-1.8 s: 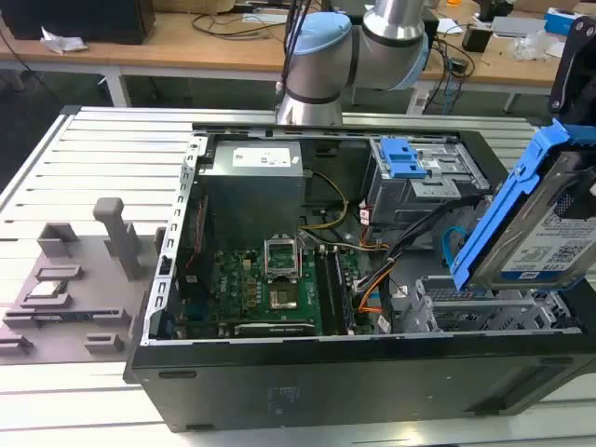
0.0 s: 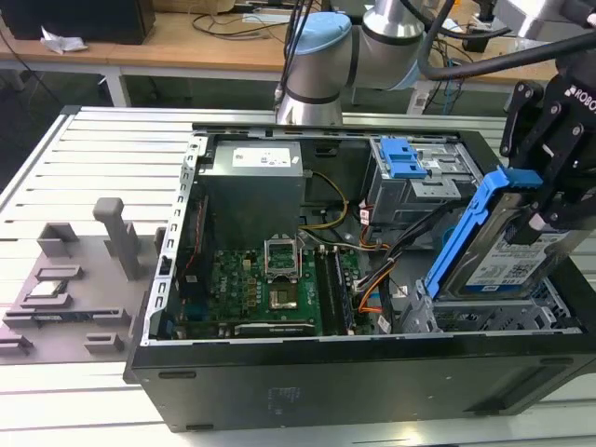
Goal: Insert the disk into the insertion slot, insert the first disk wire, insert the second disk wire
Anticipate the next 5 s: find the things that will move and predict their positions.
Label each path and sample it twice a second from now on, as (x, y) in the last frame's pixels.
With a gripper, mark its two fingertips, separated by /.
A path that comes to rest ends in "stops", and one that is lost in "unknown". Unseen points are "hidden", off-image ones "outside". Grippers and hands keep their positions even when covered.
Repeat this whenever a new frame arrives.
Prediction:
hard disk in blue caddy: (513, 239) (508, 246) (504, 251) (501, 255) (497, 260) (493, 265) (489, 269) (477, 287) (458, 315) stops
black two-finger gripper: (518, 241)/(514, 233) (512, 248)/(508, 239) (508, 253)/(504, 245) (505, 258)/(501, 249) (501, 262)/(497, 253) (496, 268)/(493, 260) (493, 273)/(489, 264) (492, 275)/(484, 259) (493, 276)/(478, 246) (491, 269)/(478, 244) (489, 263)/(479, 243)

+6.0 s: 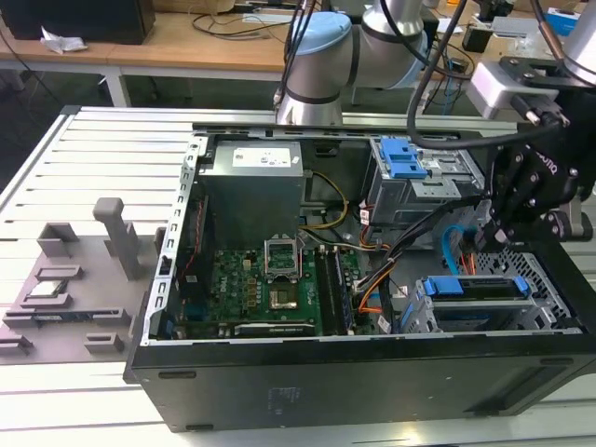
red, orange and black power cable: (468, 257) (468, 257) (468, 257) (468, 257) (468, 257) (468, 257) (468, 257) (469, 258) (474, 261) (477, 262) (480, 264)
black two-finger gripper: (486, 250)/(481, 239) (488, 249)/(482, 237) (490, 247)/(483, 234) (491, 245)/(484, 231) (488, 247)/(481, 233) (484, 249)/(477, 236) (482, 249)/(477, 238) (483, 251)/(479, 242) (491, 265)/(487, 257) (496, 274)/(492, 265) (497, 278)/(494, 270)

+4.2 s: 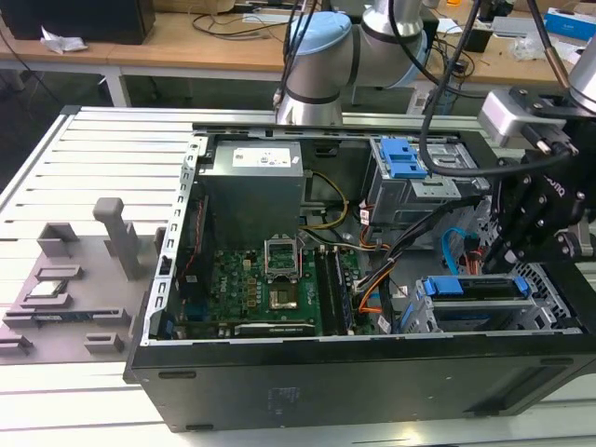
black two-finger gripper: (495, 271)/(491, 263) (496, 276)/(492, 267) (498, 280)/(494, 271) (498, 280)/(495, 272) (497, 283)/(493, 275) (500, 281)/(495, 270) (508, 271)/(502, 256) (517, 254)/(511, 240) (521, 248)/(513, 232) (524, 250)/(512, 230) (509, 249)/(498, 228)

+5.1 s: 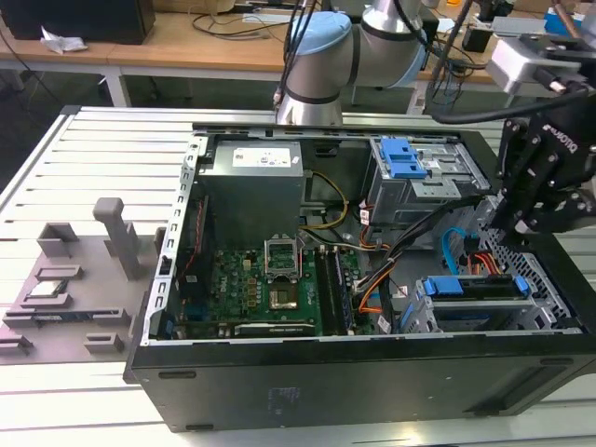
blue data cable: (453, 244) (453, 244) (453, 244) (453, 244) (455, 247) (457, 249) (459, 252) (461, 254) stops
black two-finger gripper: (506, 249)/(495, 227) (475, 251)/(467, 232) (470, 252)/(464, 236) (469, 250)/(465, 242) (471, 259)/(467, 251) (473, 268)/(469, 259) (476, 276)/(472, 267) (480, 280)/(476, 271) (479, 283)/(475, 274) (479, 285)/(475, 276) (481, 285)/(476, 271)

